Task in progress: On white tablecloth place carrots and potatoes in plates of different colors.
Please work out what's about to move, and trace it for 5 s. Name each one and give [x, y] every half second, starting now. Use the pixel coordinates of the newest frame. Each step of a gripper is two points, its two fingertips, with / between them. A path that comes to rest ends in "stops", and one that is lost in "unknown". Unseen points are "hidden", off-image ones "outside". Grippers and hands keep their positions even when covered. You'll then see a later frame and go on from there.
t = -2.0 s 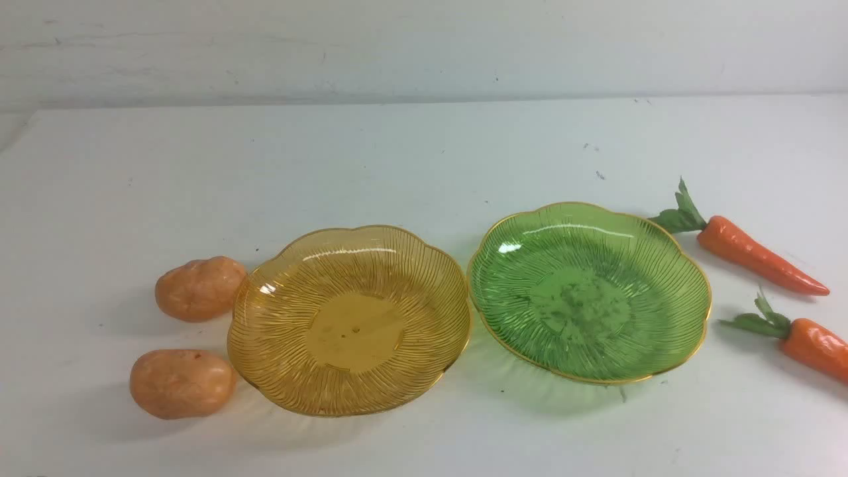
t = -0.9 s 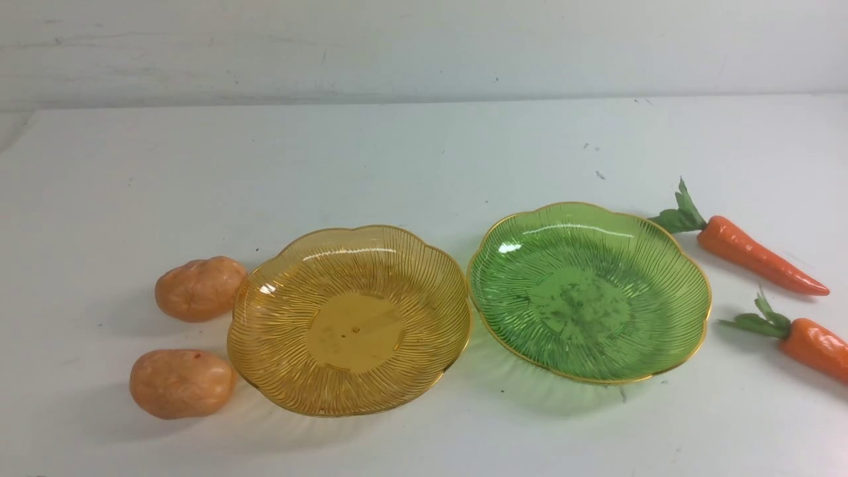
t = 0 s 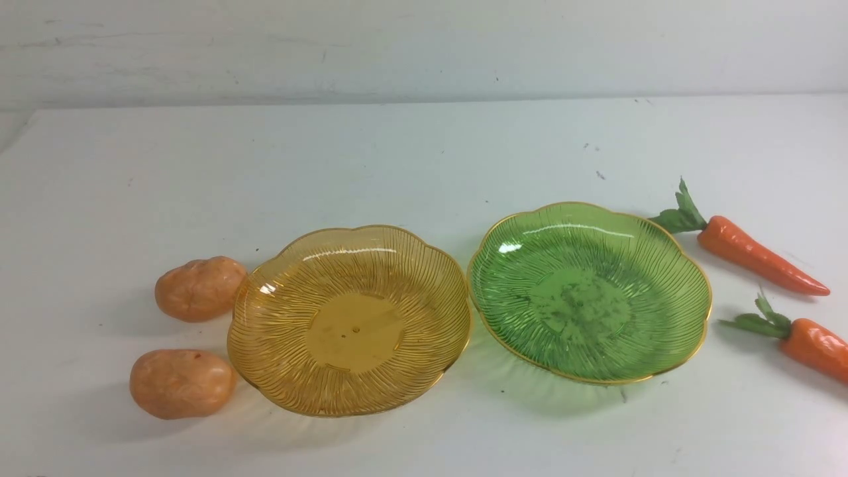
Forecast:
orange carrot with green leaves: [819, 350] [819, 350] [819, 350] [819, 350] [789, 318] [739, 266] [690, 213] [566, 282] [572, 298] stops
robot's right gripper: outside outside [817, 342]/[817, 342] [829, 337]/[837, 335] [808, 359]/outside [813, 378]/[840, 363] [714, 217]/[742, 215] [554, 260]/[594, 250] [693, 204]/[709, 197] [749, 233]/[765, 233] [713, 269]/[754, 255]

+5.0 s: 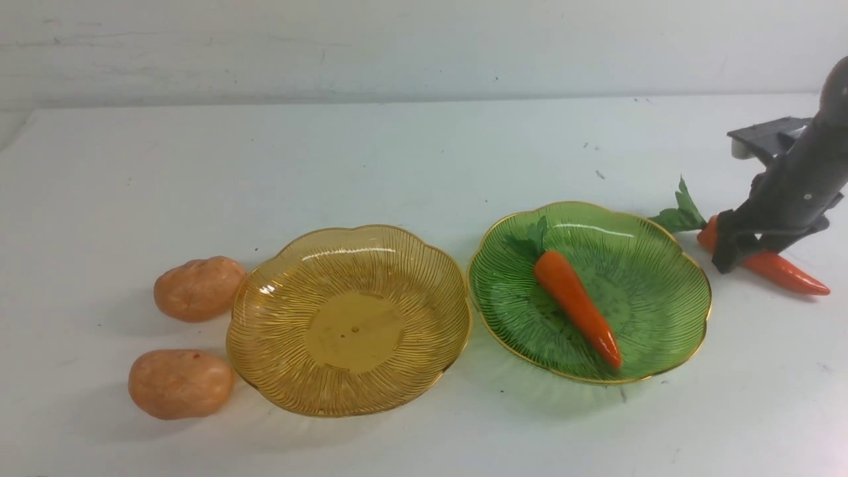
orange carrot with green leaves: [743, 248] [746, 217] [727, 127] [603, 260] [602, 289] stops
robot's left gripper: outside outside outside outside outside outside [112, 474]/[112, 474] [129, 444]/[129, 444] [120, 422]/[149, 420] [135, 386]/[210, 347] [140, 323]/[204, 310]
robot's right gripper: [713, 269]/[754, 255] [728, 245]/[748, 239] [693, 157]/[719, 158] [577, 294]/[605, 284] [575, 269]/[625, 257] [723, 270]/[726, 269] [842, 353]/[842, 353] [837, 354]/[837, 354] [836, 365]/[836, 365] stops

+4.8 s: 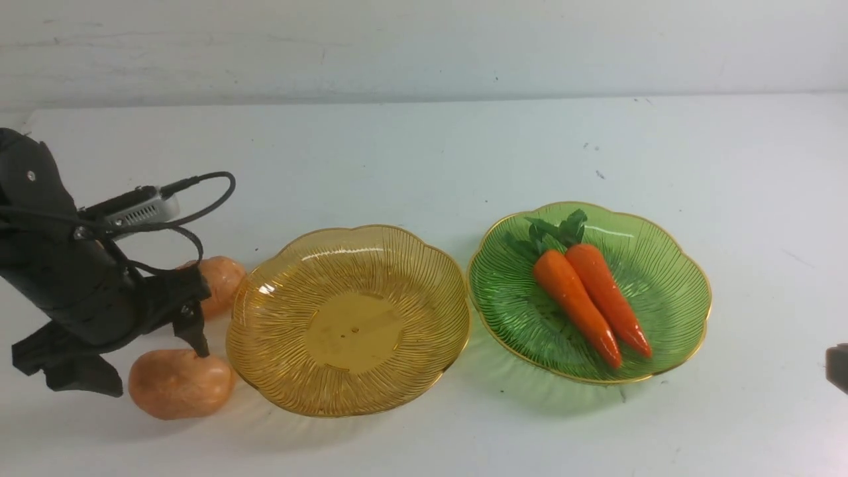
smooth brown potato: [182, 383] [182, 383] [182, 383] [182, 384] [182, 387] [183, 390] [234, 364] [299, 330] [363, 297] [354, 284] [352, 278]
robot's left gripper: [145, 364]/[214, 322] [168, 314]/[171, 316] [150, 323]/[172, 354] [191, 365]/[197, 411] [196, 375]/[202, 414] [164, 358]/[186, 383] [221, 288]/[254, 300] [342, 282]/[377, 293] [319, 256]/[372, 276] [175, 242]/[177, 243] [176, 246]/[216, 265]

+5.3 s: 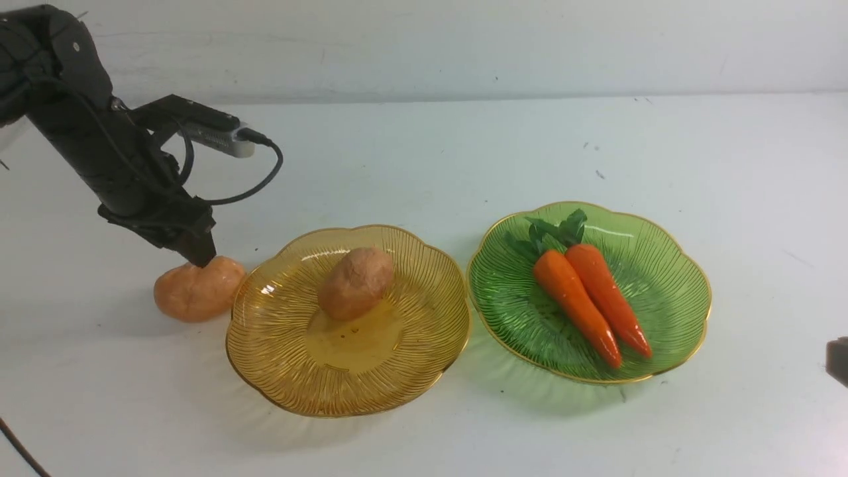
smooth brown potato: [356, 282] [373, 290] [385, 296] [376, 289] [392, 279] [408, 287] stops
bumpy brown potato: [201, 289] [186, 288] [183, 277] [260, 224] [306, 310] [306, 314] stops
robot's left gripper: [181, 259]/[225, 282] [189, 273]/[221, 291] [174, 173]/[206, 180] [300, 258]/[333, 261] [293, 285]/[348, 292] [302, 225]/[306, 226] [301, 218]/[301, 218] [301, 218]/[301, 218] [301, 218]/[301, 218] [298, 208]/[298, 208] [208, 230]/[208, 230]
robot's right gripper: [836, 358]/[836, 358] [836, 358]/[836, 358] [836, 358]/[836, 358] [836, 358]/[836, 358] [830, 360]/[830, 360] outside outside outside outside outside outside

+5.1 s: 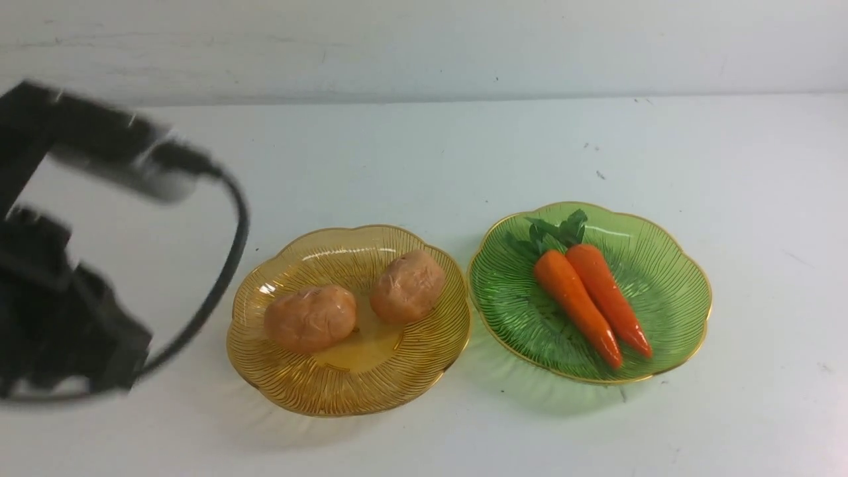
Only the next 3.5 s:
robot's left gripper: [166, 313]/[166, 313] [91, 411]/[91, 411] [77, 395]/[77, 395] outside stops

